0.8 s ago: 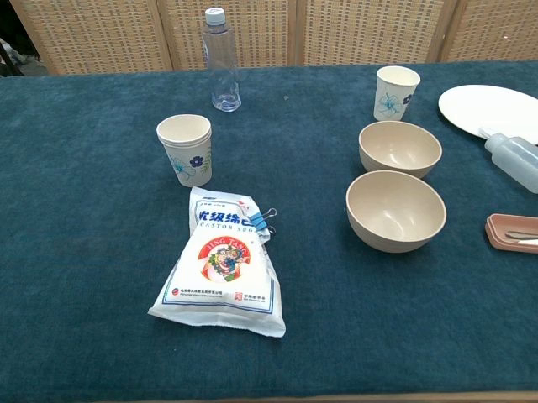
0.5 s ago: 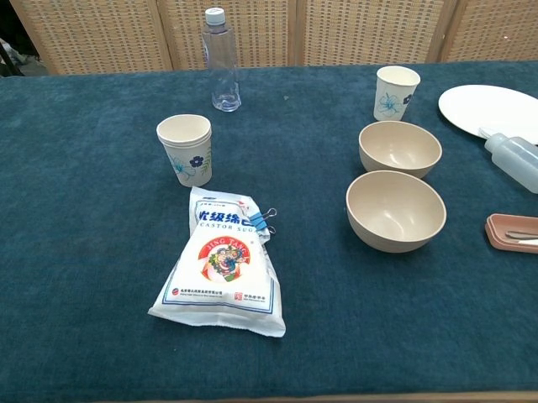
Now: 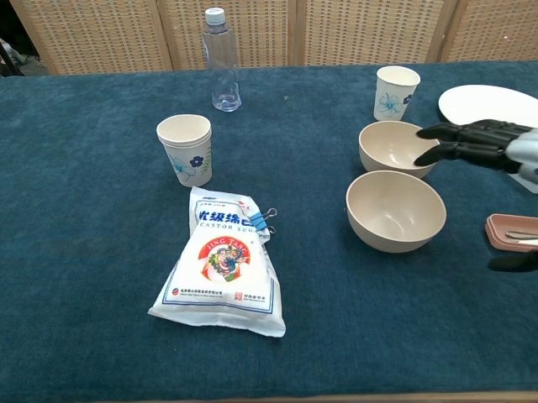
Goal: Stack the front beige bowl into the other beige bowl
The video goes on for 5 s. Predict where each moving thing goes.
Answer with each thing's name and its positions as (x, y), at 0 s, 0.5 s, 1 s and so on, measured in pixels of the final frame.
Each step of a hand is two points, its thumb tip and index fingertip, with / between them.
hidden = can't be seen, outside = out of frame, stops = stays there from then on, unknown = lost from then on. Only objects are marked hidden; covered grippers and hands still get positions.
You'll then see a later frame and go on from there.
beige bowl: (396, 211) (396, 211) (396, 211) (397, 202) (396, 151) (389, 103) (382, 107) (385, 120) (387, 137) (399, 144) (404, 147)
beige bowl: (400, 153) (400, 153) (400, 153) (400, 153) (400, 153) (400, 153) (400, 153) (397, 153) (389, 151) (398, 152) (402, 152)
silver and black robot hand: (490, 264)/(416, 163) (439, 266)/(392, 204) (419, 261)/(403, 232) (410, 248)/(411, 236) (407, 201)/(410, 188) (402, 151)/(401, 136) (397, 146)/(396, 133) (397, 158)/(398, 145) (398, 162)/(389, 148) (396, 137)/(383, 138) (408, 119)/(381, 117)

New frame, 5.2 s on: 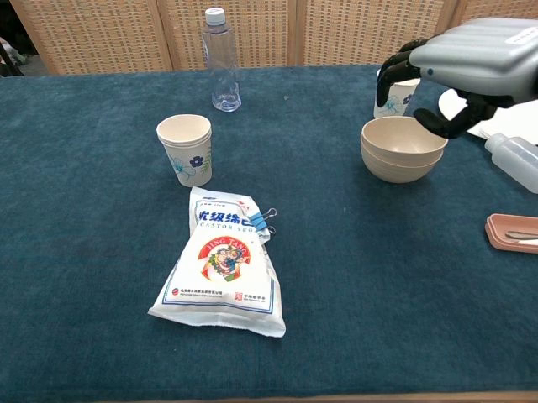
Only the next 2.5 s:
silver and black robot hand: (416, 113)/(381, 105) (495, 164)/(440, 124) (489, 186)/(435, 144) (481, 199)/(426, 152) (475, 199)/(421, 154) (488, 169)/(435, 88)

